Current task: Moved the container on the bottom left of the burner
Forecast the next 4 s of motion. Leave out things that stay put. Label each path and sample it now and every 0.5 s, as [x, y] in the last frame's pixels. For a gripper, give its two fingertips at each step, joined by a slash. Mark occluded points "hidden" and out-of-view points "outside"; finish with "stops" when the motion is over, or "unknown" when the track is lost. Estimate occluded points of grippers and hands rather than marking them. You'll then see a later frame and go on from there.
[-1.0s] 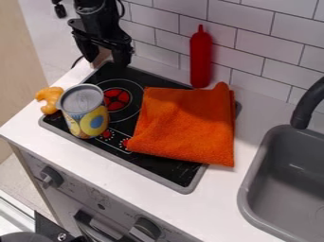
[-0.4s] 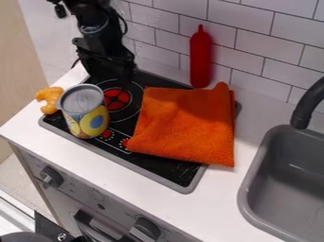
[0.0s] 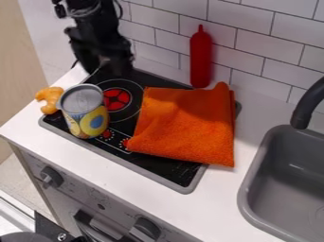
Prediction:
yellow labeled can: [84, 111] [84, 111] [84, 111] [84, 111] [92, 103] [105, 89] [110, 78] [109, 75] [109, 75]
black robot gripper: [91, 72]/[120, 76] [56, 98]/[88, 105] [39, 118]/[73, 128] [49, 130]/[83, 140] [58, 115]/[90, 127] [72, 95]/[104, 109] [80, 88]/[111, 99] [79, 89]/[110, 100] [78, 87]/[109, 100]

